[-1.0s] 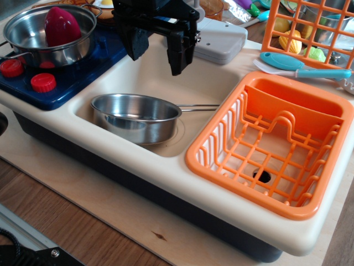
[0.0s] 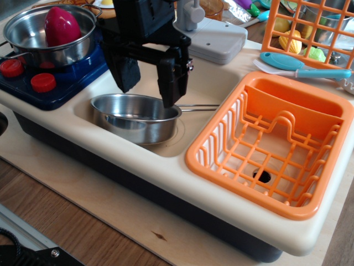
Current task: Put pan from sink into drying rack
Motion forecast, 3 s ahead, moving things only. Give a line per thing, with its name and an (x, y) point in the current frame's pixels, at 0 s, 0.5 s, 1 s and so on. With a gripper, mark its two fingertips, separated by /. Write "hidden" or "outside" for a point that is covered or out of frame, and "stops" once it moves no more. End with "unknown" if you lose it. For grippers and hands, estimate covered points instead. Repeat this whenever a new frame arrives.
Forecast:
steel pan with long wire handle: (138, 118) (138, 118) (138, 118) (128, 91) (132, 68) (165, 60) (204, 84)
black robot gripper: (125, 92)/(168, 107) (125, 115)/(167, 133) (125, 129)/(164, 150) (145, 106)/(164, 116) (171, 86)/(178, 89) (213, 82)/(221, 86) (255, 106)/(265, 111)

